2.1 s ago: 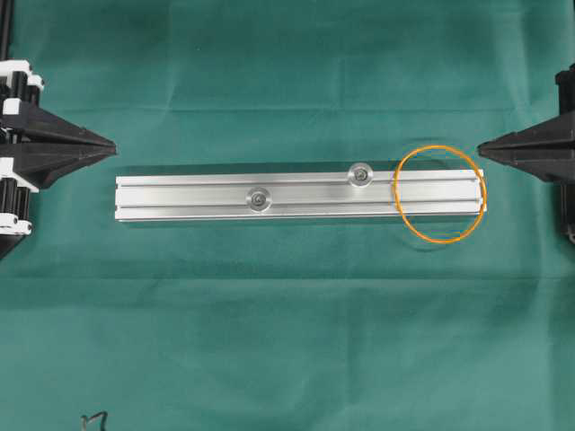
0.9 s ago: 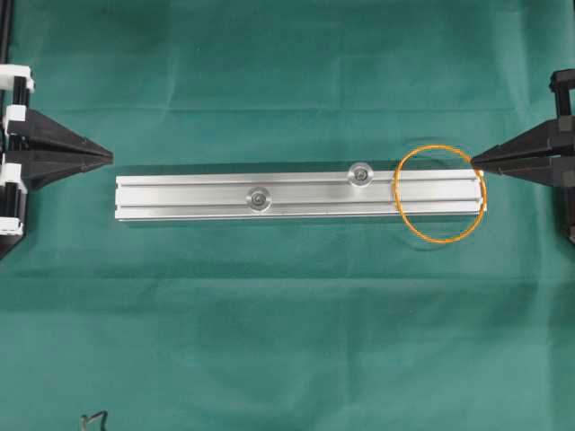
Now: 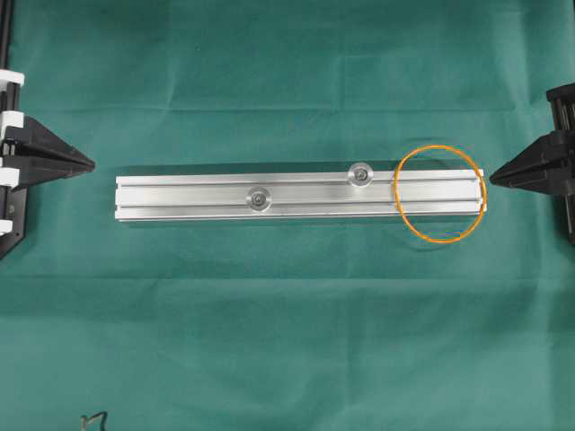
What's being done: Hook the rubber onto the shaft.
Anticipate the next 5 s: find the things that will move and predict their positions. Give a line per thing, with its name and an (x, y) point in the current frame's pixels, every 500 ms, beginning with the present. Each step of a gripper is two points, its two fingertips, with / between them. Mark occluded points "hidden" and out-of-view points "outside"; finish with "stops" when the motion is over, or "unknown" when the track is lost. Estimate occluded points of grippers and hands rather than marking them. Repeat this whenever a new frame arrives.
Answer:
robot's right gripper: (496, 186)/(496, 183) (529, 190)/(529, 188) (552, 191)/(552, 188) (555, 204)/(555, 176) (556, 223)/(554, 158) (554, 224)/(553, 158) (513, 222)/(512, 156) (480, 223)/(480, 156) (480, 223)/(479, 156) (471, 234)/(469, 168) (462, 245)/(460, 180)

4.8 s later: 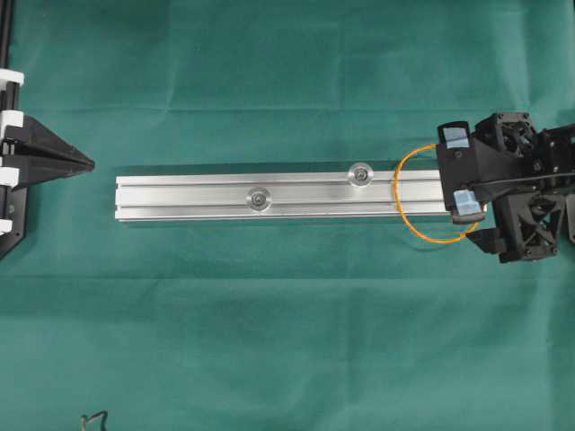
orange rubber ring: (439, 194) (439, 194) (439, 194) (439, 194) (439, 194) (441, 197) (442, 199) (445, 199) (455, 189) (444, 185) (434, 182)
robot's right gripper: (465, 243)/(463, 179) (460, 249)/(457, 185) (453, 263)/(449, 202) (447, 274)/(443, 215) (446, 278)/(442, 222) (445, 255)/(444, 247) (446, 253)/(445, 249) (455, 249)/(455, 245) (474, 232)/(473, 228) (480, 220)/(479, 215) (480, 220)/(480, 215)

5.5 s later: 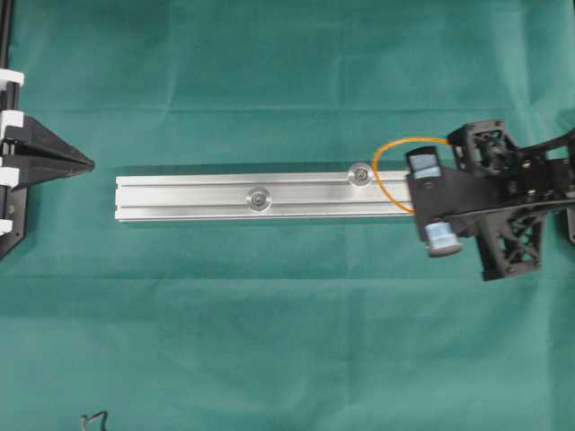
orange rubber ring: (424, 179) (386, 178) (363, 177) (363, 177) (362, 179) (361, 181) (360, 183) (359, 184) (358, 185) (358, 188) (355, 197)
robot's right gripper: (445, 220)/(445, 215) (392, 219)/(391, 214) (378, 220)/(377, 215) (378, 219)/(377, 214) (378, 219)/(377, 214) (375, 224)/(374, 219) (374, 224)/(373, 219) (372, 224)/(372, 219) (372, 224)/(371, 219) (371, 228)/(371, 223) (370, 236)/(370, 231)

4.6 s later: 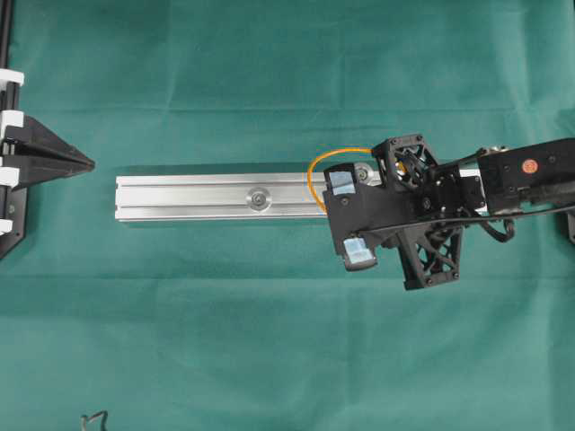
orange rubber ring: (358, 189) (354, 198) (357, 206) (362, 214) (364, 220) (360, 222) (356, 224) (342, 222) (329, 212) (325, 201) (325, 196)
robot's right gripper: (371, 229)/(371, 225) (369, 238)/(368, 234) (368, 250)/(367, 245) (371, 264)/(370, 259) (372, 280)/(372, 276) (371, 290)/(371, 285) (357, 291)/(358, 287) (316, 281)/(319, 277) (285, 265)/(289, 262) (276, 246)/(280, 244) (281, 238)/(285, 237)

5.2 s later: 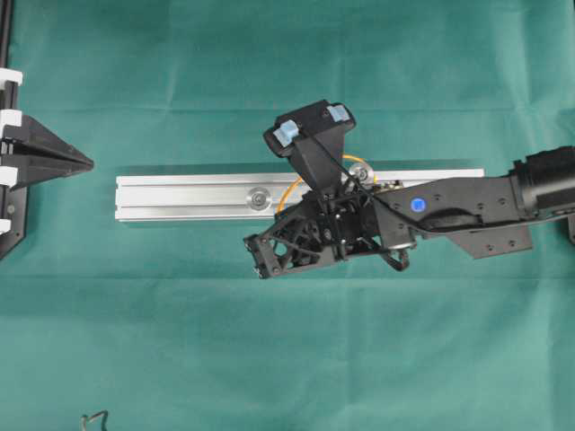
orange rubber ring: (325, 195) (317, 183) (313, 183) (310, 184) (308, 185) (307, 186) (306, 186) (304, 186) (304, 188) (303, 190) (300, 194)
robot's right gripper: (279, 237)/(283, 236) (266, 205)/(270, 204) (257, 201)/(261, 200) (245, 203)/(249, 202) (237, 202)/(241, 202) (237, 204)/(241, 204) (232, 202)/(236, 202) (231, 206)/(235, 206) (232, 217)/(236, 217) (233, 225)/(237, 224) (242, 239)/(246, 238)

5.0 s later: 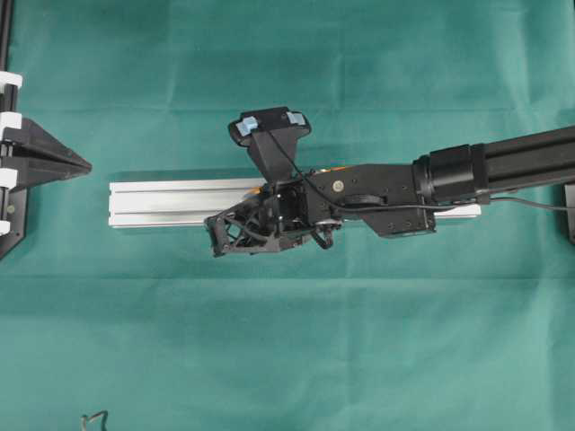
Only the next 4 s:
robot's right gripper: (243, 238)/(247, 238) (263, 240)/(267, 239) (281, 226)/(285, 225) (282, 218)/(286, 217) (270, 220)/(298, 213) (258, 217)/(309, 205) (260, 204)/(314, 192) (280, 177)/(337, 165) unknown

